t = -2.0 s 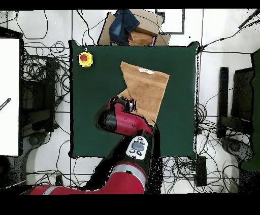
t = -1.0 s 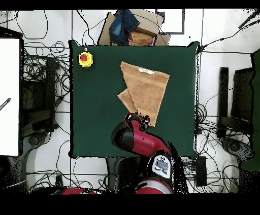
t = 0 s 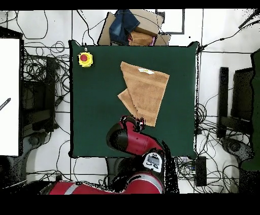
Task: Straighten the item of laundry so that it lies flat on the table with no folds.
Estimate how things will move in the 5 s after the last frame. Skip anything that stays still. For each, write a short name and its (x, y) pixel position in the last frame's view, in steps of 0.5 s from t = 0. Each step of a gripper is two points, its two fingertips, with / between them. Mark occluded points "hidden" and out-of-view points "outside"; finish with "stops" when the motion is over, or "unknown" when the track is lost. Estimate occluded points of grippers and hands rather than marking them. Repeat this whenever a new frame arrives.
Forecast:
gripper: (134, 115)/(142, 117) (136, 111)/(143, 112) (137, 107)/(144, 108) (142, 107)/(149, 108) (140, 108)/(146, 108) (139, 107)/(144, 107) (137, 104)/(143, 105) (135, 99)/(141, 100) (132, 96)/(139, 97) (129, 95)/(135, 96) (128, 95)/(134, 96)

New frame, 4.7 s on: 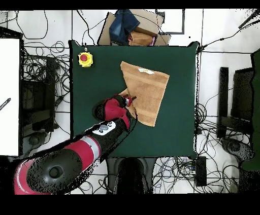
gripper: (129, 95)/(135, 96) (128, 95)/(133, 96) (128, 94)/(134, 95) (126, 93)/(132, 95) (121, 91)/(127, 92) (118, 87)/(124, 89) (118, 88)/(125, 89) (119, 88)/(125, 89) (118, 87)/(124, 88) (120, 85)/(126, 86) (125, 85)/(132, 85)

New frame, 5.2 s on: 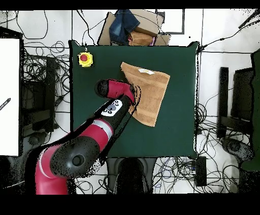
gripper: (126, 85)/(132, 86) (132, 88)/(139, 89) (135, 91)/(141, 92) (135, 93)/(141, 94) (135, 93)/(141, 94) (131, 97)/(136, 97) (131, 99)/(137, 99) (139, 98)/(145, 99) (141, 97)/(147, 98) (141, 97)/(146, 98) (140, 98)/(140, 98)

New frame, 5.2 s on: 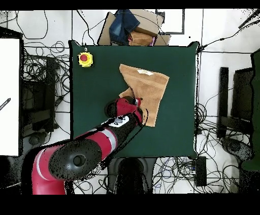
tan towel: (145, 93) (145, 93) (146, 94) (151, 95) (158, 97) (158, 98) (152, 101) (149, 104) (152, 104) (157, 104) (163, 103)
gripper: (140, 98)/(140, 98) (141, 98)/(141, 98) (141, 98)/(141, 98) (150, 97)/(150, 97) (161, 99)/(161, 99) (161, 98)/(162, 98) (154, 101)/(154, 102) (152, 105)/(152, 105) (156, 104)/(157, 104) (162, 105)/(162, 105) (169, 102)/(169, 102)

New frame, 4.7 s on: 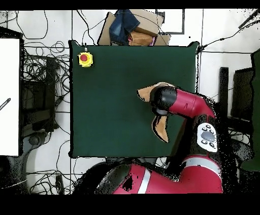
tan towel: (160, 104) (166, 102) (165, 99) (163, 109) (168, 122) (165, 122) (156, 117) (154, 118) (146, 114) (132, 111) (137, 111)
gripper: (164, 105)/(164, 105) (172, 101)/(172, 101) (168, 99)/(168, 99) (166, 108)/(166, 108) (173, 124)/(173, 125) (168, 124)/(168, 124) (155, 116)/(155, 116) (152, 119)/(152, 119) (146, 115)/(146, 115) (129, 112)/(129, 112) (146, 114)/(146, 114)

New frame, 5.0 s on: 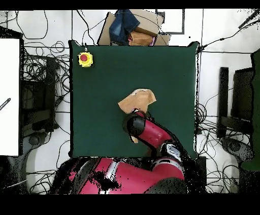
tan towel: (137, 111) (155, 118) (158, 120) (153, 117) (152, 116) (143, 113) (136, 110) (149, 107) (154, 105) (146, 106) (143, 106)
gripper: (146, 114)/(146, 114) (168, 123)/(168, 123) (163, 122)/(163, 122) (151, 118)/(152, 118) (152, 117)/(152, 117) (143, 115)/(143, 115) (137, 110)/(137, 110) (155, 108)/(155, 108) (158, 106)/(158, 106) (144, 108)/(144, 108) (142, 110)/(142, 110)

